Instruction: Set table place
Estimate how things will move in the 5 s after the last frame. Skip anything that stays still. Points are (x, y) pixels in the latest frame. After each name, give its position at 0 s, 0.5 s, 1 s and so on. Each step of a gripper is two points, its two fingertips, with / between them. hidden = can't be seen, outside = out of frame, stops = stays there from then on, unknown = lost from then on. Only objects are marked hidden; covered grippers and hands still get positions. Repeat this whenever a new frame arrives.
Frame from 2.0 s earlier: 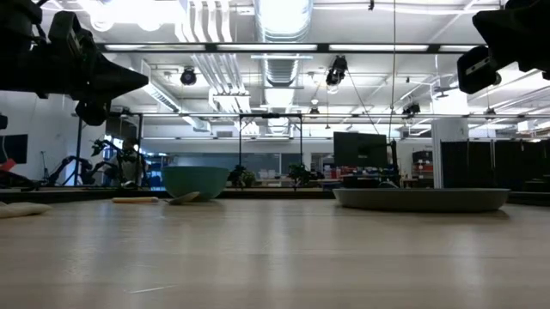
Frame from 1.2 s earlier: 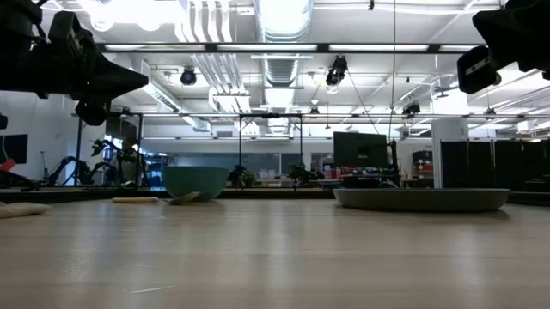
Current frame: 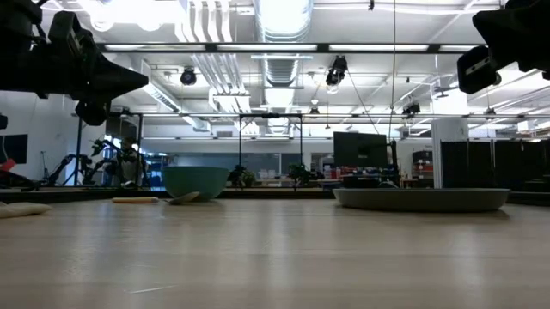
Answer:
grey plate: (421, 200) (421, 200) (421, 200) (421, 200) (421, 200) (421, 200) (421, 200) (421, 200) (422, 200) (398, 198) (376, 210)
robot's left gripper: (144, 82)/(144, 81) (144, 82)/(144, 82) (144, 81)/(144, 81) (144, 81)/(144, 81) (144, 64)/(144, 64) (139, 38)/(139, 38) (141, 36)/(141, 36) (150, 49)/(150, 49) stops
robot's right gripper: (475, 20)/(475, 20) (475, 20)/(475, 20) (422, 70)/(422, 70) (413, 55)/(413, 56) (414, 79)/(415, 80) (424, 89)/(424, 89) (455, 127)/(455, 127) (427, 168)/(432, 169) (422, 194)/(427, 194) (411, 192)/(411, 192) (402, 191)/(402, 191)

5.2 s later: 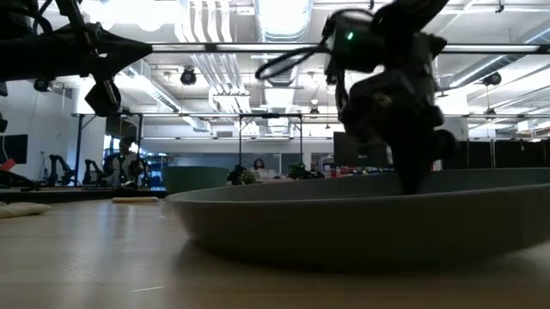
grey plate: (371, 219) (365, 238) (360, 249) stops
teal bowl: (195, 184) (195, 184) (195, 184) (195, 184) (195, 184) (195, 184) (207, 159) (218, 135) (229, 111) (273, 98) (316, 84)
robot's left gripper: (152, 52)/(152, 51) (152, 51)/(152, 51) (150, 42)/(150, 42) (163, 55)/(163, 55) (175, 98)/(180, 95) (165, 154)/(174, 151) (168, 172)/(177, 170) (183, 178)/(184, 178) (215, 120)/(215, 120) (238, 110)/(238, 110) (251, 75)/(251, 75)
robot's right gripper: (413, 190)/(414, 190) (441, 201)/(442, 202) (450, 190)/(468, 200) (409, 151)/(431, 162) (375, 146)/(390, 156) (392, 139)/(404, 146) (399, 144)/(412, 150) (399, 145)/(412, 152) (400, 148)/(413, 154) (442, 176)/(455, 180) (460, 171)/(476, 175)

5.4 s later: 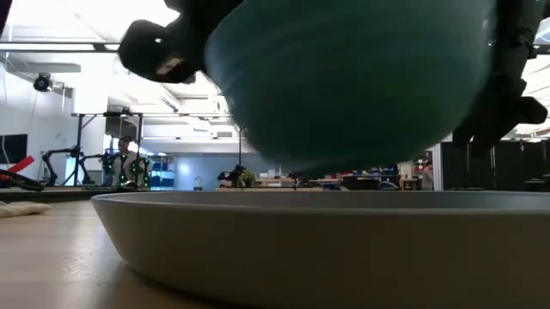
teal bowl: (351, 74) (341, 94) (346, 146) (357, 144) (365, 142) stops
robot's left gripper: (257, 103)/(257, 103) (258, 113)/(258, 113) (255, 127)/(267, 120) (254, 111)/(276, 96) (230, 8)/outside (153, 57)/(154, 49) (193, 104)/(194, 100) (201, 107)/(202, 104) (200, 107)/(201, 104) (208, 106)/(209, 103) (214, 104)/(215, 102)
robot's right gripper: (459, 150)/(474, 158) (453, 149)/(467, 156) (453, 150)/(467, 157) (456, 152)/(470, 159) (445, 137)/(458, 146) (444, 115)/(452, 123) (421, 110)/(430, 116) (387, 124)/(392, 128) (383, 166)/(381, 166) (378, 172)/(375, 171) (385, 186)/(378, 184)

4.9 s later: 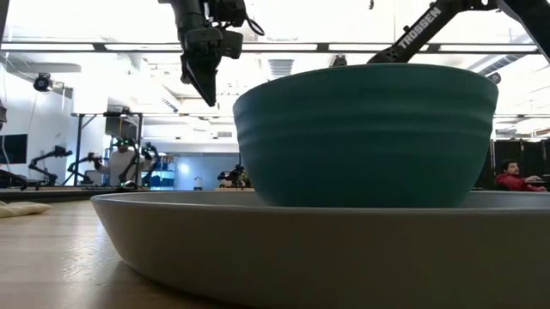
robot's left gripper: (214, 104)/(215, 101) (218, 104)/(219, 101) (219, 104)/(220, 101) (219, 104)/(220, 101) (219, 104)/(220, 101) (216, 109)/(217, 107) (211, 119)/(212, 117) (213, 118)/(214, 116) (220, 117)/(220, 115) stops
robot's right gripper: (382, 183)/(376, 181) (382, 189)/(375, 186) (383, 198)/(378, 196) (382, 202)/(382, 202) (382, 197)/(380, 196) (376, 200)/(373, 198) (377, 204)/(376, 203) (392, 186)/(392, 186) (420, 173)/(422, 173) (388, 197)/(398, 196) (389, 205)/(393, 203)

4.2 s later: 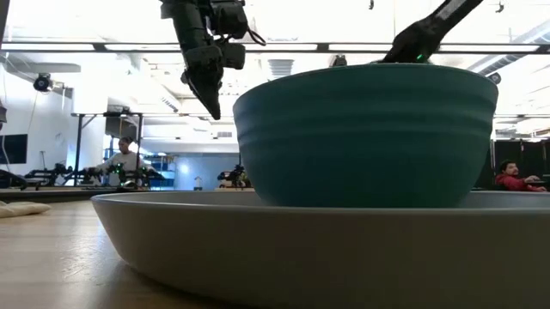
robot's left gripper: (220, 117)/(220, 115) (218, 117)/(218, 115) (217, 120)/(218, 118) (219, 122)/(220, 120) (223, 121)/(225, 120) (224, 121)/(225, 120) (223, 121)/(225, 120) (223, 121)/(224, 120) (196, 156)/(193, 154) (179, 188)/(174, 189) (161, 201)/(155, 202)
robot's right gripper: (407, 181)/(414, 180) (384, 202)/(391, 200) (392, 208)/(394, 207) (426, 195)/(428, 195) (530, 202)/(534, 203) outside outside (513, 164)/outside (435, 118)/(456, 127) (441, 119)/(471, 130) (444, 123)/(475, 133)

